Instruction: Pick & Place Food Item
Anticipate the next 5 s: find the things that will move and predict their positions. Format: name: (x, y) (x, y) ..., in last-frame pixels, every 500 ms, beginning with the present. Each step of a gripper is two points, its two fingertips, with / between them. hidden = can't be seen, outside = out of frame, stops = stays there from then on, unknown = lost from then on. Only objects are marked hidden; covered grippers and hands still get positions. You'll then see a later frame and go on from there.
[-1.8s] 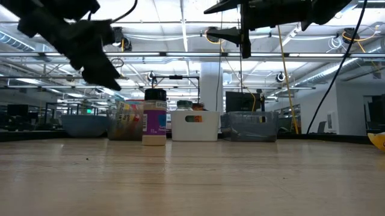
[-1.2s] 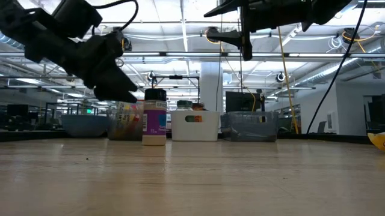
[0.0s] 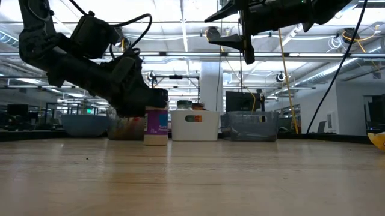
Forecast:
spice bottle with purple label: (156, 117) (156, 117) (157, 116) (159, 114) (167, 97) (172, 52) (149, 1) hidden hidden (182, 1) (189, 5)
robot's left gripper: (162, 115)/(165, 103) (162, 116)/(166, 108) (163, 116)/(166, 108) (163, 115)/(166, 108) (175, 103)/(176, 94) (181, 61)/(177, 42) (166, 2)/outside outside outside outside (197, 10)/outside
robot's right gripper: (203, 26)/(207, 44) (203, 25)/(207, 43) (203, 25)/(207, 43) (203, 25)/(207, 43) (203, 25)/(207, 43) (203, 18)/(205, 37) outside/(201, 1) outside outside outside outside/(197, 14)

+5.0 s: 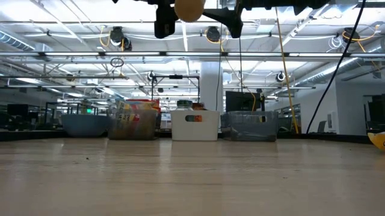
spice bottle with purple label: (189, 5) (197, 6) (198, 7) (199, 8) (199, 8) (199, 8) (203, 10) (212, 20) (221, 29) (201, 35) (196, 53)
robot's left gripper: (197, 10)/outside (202, 9)/outside (203, 10)/outside (203, 10)/outside (203, 11)/outside (202, 12)/outside (192, 6)/outside (157, 9)/outside (128, 19)/(129, 7) (120, 49)/(122, 42) (111, 77)/(114, 70)
robot's right gripper: outside/(197, 14) outside/(194, 18) outside/(190, 16) outside/(190, 10) outside/(190, 8) outside/(190, 6) outside/(196, 7) (215, 9)/(218, 24) (213, 19)/(218, 30) (190, 21)/(197, 30) (188, 42)/(196, 46)

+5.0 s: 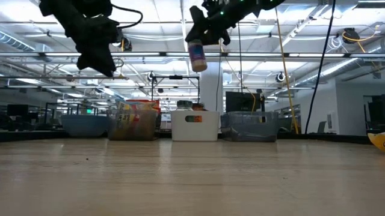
spice bottle with purple label: (196, 53) (193, 70) (208, 82) (208, 92) (200, 100) (203, 105) (201, 109) (200, 112) (199, 115) (198, 119) (199, 120)
robot's left gripper: (111, 77)/(114, 70) (144, 46)/(146, 38) (145, 46)/(147, 39) (145, 46)/(147, 39) (145, 47)/(147, 40) (144, 48)/(147, 41) (144, 48)/(147, 41) (144, 48)/(147, 41) (144, 49)/(147, 42) (146, 58)/(150, 52) (153, 52)/(156, 45)
robot's right gripper: (188, 42)/(196, 46) (185, 60)/(193, 63) (201, 70)/(209, 74) (201, 78)/(210, 82) (193, 87)/(201, 90) (196, 92)/(204, 94) (194, 101)/(203, 103) (193, 100)/(201, 102) (189, 105)/(197, 106) (189, 107)/(197, 107) (187, 111)/(195, 112)

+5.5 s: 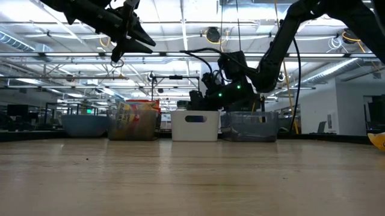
robot's left gripper: (153, 52)/(156, 45) (153, 52)/(156, 45) (153, 51)/(156, 44) (151, 33)/(152, 25) (152, 22)/(152, 14) outside outside outside outside outside outside
robot's right gripper: (187, 112)/(196, 112) (186, 107)/(196, 108) (190, 87)/(200, 88) (198, 28)/(207, 36) outside/(209, 13) outside outside/(278, 20) outside outside outside outside

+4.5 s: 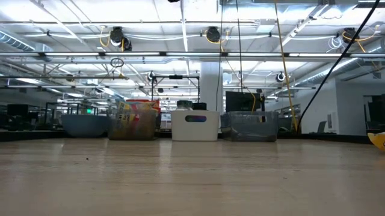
yellow ramen packet: (379, 141) (377, 141) (373, 140) (362, 122) (309, 68) (263, 21) (248, 2) (250, 2) hidden hidden hidden
robot's right gripper: outside outside outside outside (305, 43)/(305, 43) outside outside outside outside outside outside

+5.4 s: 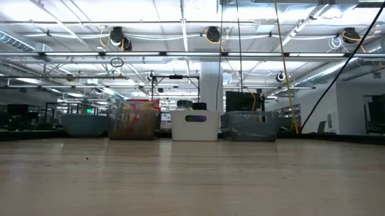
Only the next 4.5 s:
yellow ramen packet: hidden hidden hidden hidden hidden hidden hidden hidden (189, 11) (146, 41)
robot's left gripper: outside outside outside outside outside outside outside outside outside (147, 9)/(147, 9)

